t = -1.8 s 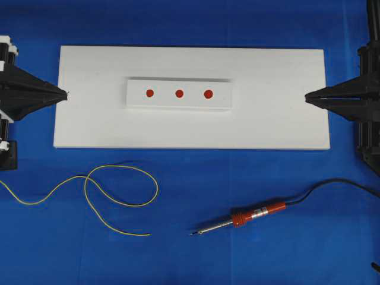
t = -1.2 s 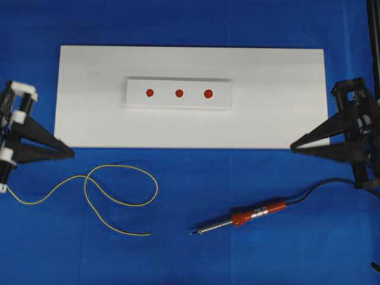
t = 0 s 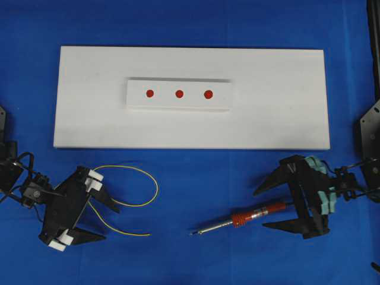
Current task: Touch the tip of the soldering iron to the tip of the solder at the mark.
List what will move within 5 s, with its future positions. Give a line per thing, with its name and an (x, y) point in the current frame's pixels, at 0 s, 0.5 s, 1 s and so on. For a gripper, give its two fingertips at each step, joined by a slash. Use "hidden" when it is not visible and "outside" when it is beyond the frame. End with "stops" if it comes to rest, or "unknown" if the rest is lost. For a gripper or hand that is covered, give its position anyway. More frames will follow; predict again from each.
red-handled soldering iron: (247, 217) (247, 217) (246, 211) (253, 211) (254, 186) (250, 130) (246, 82) (241, 79) (240, 79) stops
yellow solder wire: (95, 196) (95, 196) (91, 198) (90, 200) (90, 188) (89, 162) (88, 140) (86, 138) stops
robot's left gripper: (116, 212)/(100, 242) (112, 218)/(103, 235) (108, 230)/(106, 233) (114, 236)/(112, 240) (115, 233)/(114, 237) (134, 153)/(135, 157) (131, 99)/(132, 102) (128, 99)/(129, 102) (120, 106)/(121, 109) (124, 110)/(125, 113) (122, 111)/(123, 113)
robot's right gripper: (266, 228)/(257, 189) (257, 227)/(250, 195) (254, 213)/(253, 208) (261, 215)/(259, 209) (267, 204)/(266, 198) (257, 131)/(257, 126) (251, 87)/(252, 82) (247, 85)/(248, 81) stops

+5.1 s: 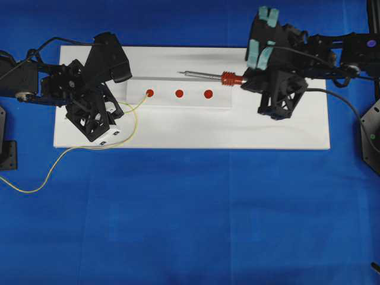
red-handled soldering iron: (236, 80) (207, 89) (199, 94) (200, 95) (201, 95) (201, 95) (201, 95) (201, 95) (201, 95) (203, 92) (213, 80)
robot's left gripper: (122, 111)/(124, 114) (122, 111)/(123, 114) (122, 111)/(123, 114) (122, 111)/(123, 114) (122, 111)/(124, 114) (122, 111)/(124, 114) (122, 111)/(124, 114) (122, 111)/(123, 114) (113, 108)/(114, 111) (104, 104)/(105, 107) (101, 105)/(102, 108)
robot's right gripper: (240, 87)/(242, 83) (213, 95)/(214, 91) (207, 99)/(208, 94) (209, 100)/(210, 95) (209, 100)/(210, 95) (208, 99)/(209, 95) (208, 99)/(210, 95) (208, 99)/(209, 95) (209, 100)/(210, 95) (208, 99)/(209, 95) (226, 82)/(227, 78)

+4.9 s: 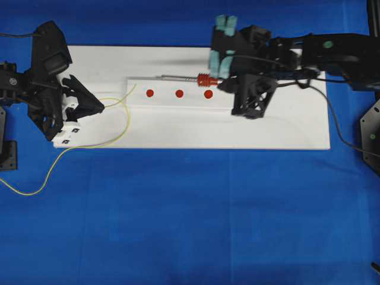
red-handled soldering iron: (211, 81) (222, 75) (226, 72) (227, 74) (230, 79) (232, 86) (234, 92) (231, 95) stops
yellow solder wire: (79, 137) (81, 137) (87, 137) (92, 136) stops
robot's left gripper: (101, 105)/(103, 108) (103, 106)/(104, 109) (142, 111)/(143, 113) (155, 113)/(156, 115) stops
robot's right gripper: (220, 85)/(222, 80) (232, 79)/(233, 75) (232, 79)/(233, 74) (235, 81)/(236, 76) (242, 86)/(244, 81) (247, 97)/(248, 92) (242, 100)/(243, 95) (239, 101)/(240, 96) stops

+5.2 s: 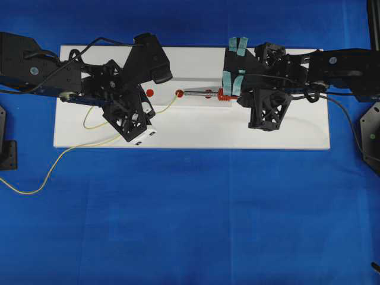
red-handled soldering iron: (230, 95) (230, 95) (230, 95) (230, 95) (233, 92) (248, 80) (258, 76) (259, 77) (260, 78) (263, 82) (263, 89)
yellow solder wire: (93, 136) (93, 136) (93, 136) (90, 137) (86, 138) (86, 138) (90, 137) (101, 136) (103, 135) stops
robot's left gripper: (155, 111)/(156, 114) (155, 111)/(156, 114) (155, 111)/(156, 114) (150, 113)/(151, 116) (139, 110)/(140, 113) (135, 110)/(136, 113) (150, 111)/(152, 114) (180, 115)/(181, 118) (183, 112)/(185, 114) stops
robot's right gripper: (238, 101)/(239, 96) (239, 101)/(239, 96) (239, 101)/(240, 96) (239, 101)/(239, 96) (238, 101)/(239, 96) (260, 84)/(261, 79) (263, 83)/(265, 79) (265, 85)/(266, 80) (267, 86)/(268, 82) (269, 88)/(271, 84) (270, 100)/(271, 96)

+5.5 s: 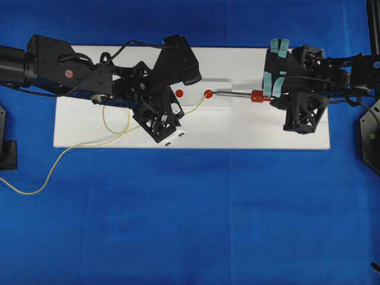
red-handled soldering iron: (264, 97) (263, 97) (262, 98) (261, 98) (261, 98) (261, 98) (261, 98) (263, 91) (282, 80) (278, 124) (276, 175)
yellow solder wire: (104, 135) (104, 135) (104, 135) (104, 135) (104, 135) (103, 135) (97, 134) (91, 134) (87, 136) (85, 166) (85, 194)
robot's left gripper: (184, 112)/(185, 115) (184, 112)/(186, 115) (184, 112)/(186, 115) (184, 112)/(186, 115) (184, 113)/(186, 115) (184, 113)/(186, 116) (165, 104)/(167, 107) (153, 105)/(154, 108) (142, 105)/(143, 108) (129, 176)/(128, 179) (112, 238)/(111, 242)
robot's right gripper: (272, 103)/(273, 99) (270, 104)/(271, 99) (270, 104)/(271, 99) (270, 104)/(271, 99) (270, 104)/(271, 99) (270, 104)/(271, 99) (270, 104)/(271, 99) (270, 96)/(272, 91) (288, 88)/(289, 83) (286, 132)/(286, 127) (286, 191)/(285, 185)

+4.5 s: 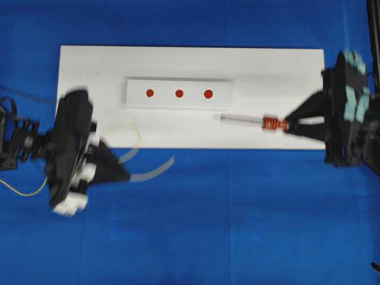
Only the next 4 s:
red-handled soldering iron: (278, 124) (276, 175) (269, 192) (260, 199) (252, 203) stops
yellow solder wire: (85, 166) (85, 194) (86, 196) (86, 193) stops
robot's left gripper: (129, 176)/(128, 179) (112, 238)/(111, 242) (120, 228)/(119, 232) (122, 228)/(121, 232) (119, 226)/(118, 230) (125, 212)/(114, 247) (125, 198)/(111, 238) (99, 109)/(90, 154) (48, 89)/(44, 132)
robot's right gripper: (286, 132)/(286, 127) (286, 191)/(285, 185) (285, 191)/(284, 186) (272, 199)/(271, 194) (261, 206)/(260, 201) (265, 223)/(261, 191) (276, 199)/(269, 156) (308, 116)/(312, 69) (321, 114)/(325, 70)

